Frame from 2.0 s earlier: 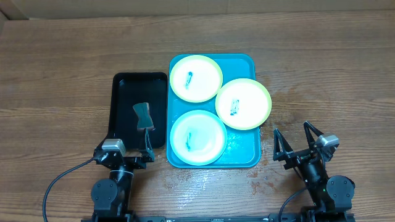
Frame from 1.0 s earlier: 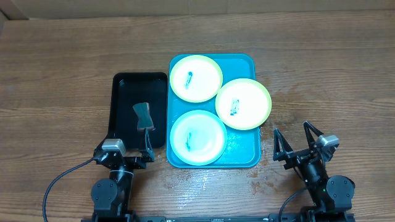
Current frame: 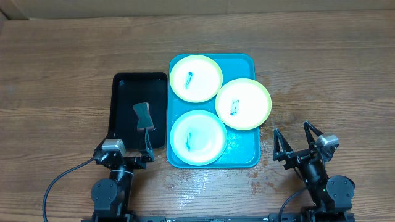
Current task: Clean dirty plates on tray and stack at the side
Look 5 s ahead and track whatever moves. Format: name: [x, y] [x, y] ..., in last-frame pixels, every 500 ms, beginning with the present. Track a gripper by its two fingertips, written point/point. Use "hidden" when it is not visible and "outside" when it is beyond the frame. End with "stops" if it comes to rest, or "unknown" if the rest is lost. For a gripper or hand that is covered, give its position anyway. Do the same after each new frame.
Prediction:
robot's left gripper: [114, 131]/[145, 130] [114, 131]/[145, 130] [113, 129]/[144, 128] [131, 123]/[160, 133] [129, 123]/[159, 126] [132, 129]/[162, 126] [103, 136]/[135, 124] [127, 127]/[139, 122] [142, 124]/[143, 124] [133, 114]/[143, 112] [144, 122]/[144, 122]
robot's right gripper: [275, 130]/[304, 123] [275, 130]/[304, 123] [275, 130]/[304, 123] [265, 139]/[289, 124] [274, 127]/[299, 117] [253, 115]/[275, 115] [212, 137]/[240, 136] [213, 138]/[241, 138] [217, 131]/[244, 134] stops

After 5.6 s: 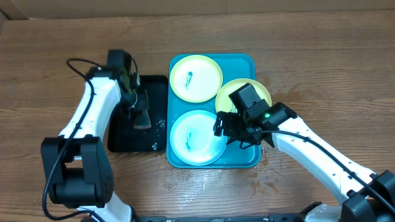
green sponge: [141, 115] [143, 122] [144, 129] [151, 111] [180, 120] [200, 133] [197, 130] [197, 130] [200, 146] [184, 140] [188, 126]
robot's left gripper: [140, 112]/[141, 112] [135, 127]/[151, 123] [144, 129]/[145, 129] [143, 101]/[143, 101] [188, 118]/[188, 118] [192, 139]/[193, 139] [175, 135]/[175, 135] [205, 135]/[205, 135] [199, 148]/[199, 148] [175, 142]/[175, 142] [188, 122]/[188, 122]
robot's right gripper: [215, 129]/[241, 134] [215, 131]/[241, 134] [218, 131]/[240, 132] [222, 137]/[227, 137] [226, 137]/[226, 137] stops

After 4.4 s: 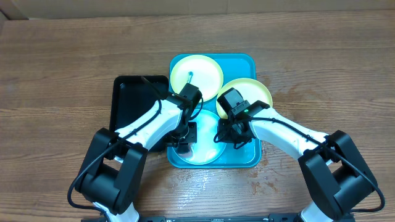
green sponge: [185, 144] [183, 125] [209, 128] [214, 139] [184, 139] [165, 110] [156, 112] [149, 121] [146, 125] hidden hidden
light blue plate: [198, 137] [198, 134] [200, 135] [200, 135] [200, 135] [200, 135] [187, 125] [172, 113] [154, 101] [136, 103] [131, 106]
robot's left gripper: [180, 144]/[180, 144] [181, 124]/[181, 124] [214, 130]/[214, 130] [216, 143]/[217, 143] [183, 139]/[183, 139] [164, 105]/[165, 105] [139, 123]/[152, 121] [124, 104]/[148, 95] [96, 99]/[134, 88] [89, 110]/[129, 98] [89, 110]/[129, 98]
robot's right gripper: [227, 138]/[227, 138] [227, 137]/[227, 137] [228, 137]/[229, 137] [229, 137]/[229, 137] [229, 137]/[229, 137] [229, 137]/[229, 137] [229, 138]/[230, 138] [220, 118]/[220, 118] [177, 91]/[177, 91] [167, 100]/[167, 100] [166, 105]/[166, 105]

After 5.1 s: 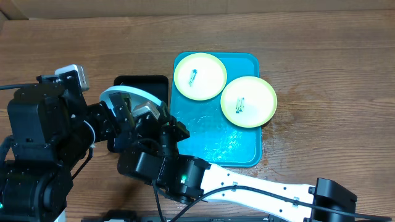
light blue plate: [132, 105] [134, 103] [134, 103] [142, 99] [228, 70] [286, 79] [303, 112] stops
yellow plate with wide smear: [249, 102] [249, 102] [249, 102] [249, 102] [249, 102] [249, 102] [249, 102] [249, 102] [247, 105] [230, 119] [217, 131]
robot's left gripper: [89, 110]/[129, 98] [89, 110]/[129, 98] [89, 110]/[129, 98] [89, 110]/[129, 98] [89, 110]/[129, 98] [89, 110]/[129, 99] [89, 110]/[129, 99] [89, 111]/[129, 99] [90, 114]/[129, 102] [97, 118]/[135, 105] [106, 123]/[139, 112]
robot's right gripper: [166, 105]/[166, 104] [168, 103]/[168, 103] [168, 103]/[168, 103] [177, 98]/[177, 98] [239, 73]/[239, 73] [345, 116]/[345, 116] [311, 126]/[320, 137] [279, 94]/[293, 100] [274, 111]/[274, 111] [263, 119]/[263, 119] [244, 130]/[250, 131]

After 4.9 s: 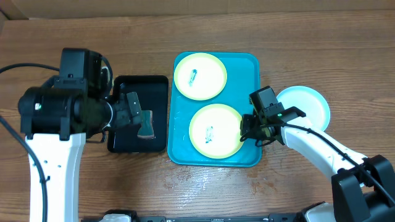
green sponge: [146, 125] [146, 125] [147, 128] [146, 124] [148, 125] [149, 105] [180, 105] [205, 117] [208, 126] [194, 125] [222, 125]
robot's left gripper: [105, 124]/[140, 113] [121, 127]/[143, 120] [142, 130]/[151, 127] [146, 131]/[146, 131] [148, 129]/[148, 129] [145, 109]/[145, 109] [184, 103]/[184, 103] [206, 120]/[206, 120] [212, 131]/[213, 131] [192, 127]/[192, 127] [225, 130]/[225, 130]
robot's right gripper: [243, 130]/[248, 130] [248, 119]/[254, 120] [250, 122]/[257, 123] [251, 125]/[258, 125] [251, 125]/[258, 125] [255, 121]/[263, 122] [245, 127]/[252, 128] [244, 129]/[245, 129] stops

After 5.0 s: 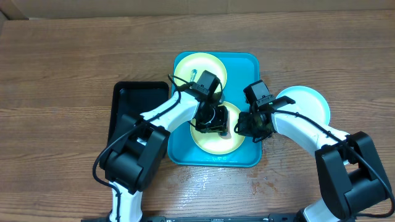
green sponge: [222, 125] [206, 136] [201, 120] [227, 124] [216, 133] [195, 127] [165, 117] [146, 121] [148, 126] stops
yellow plate with wide smear: [218, 128] [218, 128] [218, 128] [218, 128] [218, 128] [216, 128] [216, 128] [216, 129] [209, 120] [181, 101] [148, 110]
robot's left gripper: [225, 130]/[225, 130] [207, 141]/[207, 141] [199, 121]/[199, 121] [233, 130]/[233, 130] [216, 140]/[217, 140] [191, 135]/[191, 135] [169, 105]/[169, 105] [140, 127]/[141, 127] [127, 110]/[149, 102] [103, 109]/[139, 96] [98, 121]/[136, 108]
robot's right gripper: [245, 132]/[245, 132] [245, 132]/[245, 132] [245, 132]/[245, 132] [245, 132]/[245, 132] [245, 132]/[245, 132] [243, 132]/[243, 132] [243, 133]/[243, 133] [243, 133]/[243, 133] [249, 131]/[249, 131] [206, 94]/[206, 94] [178, 107]/[178, 106]

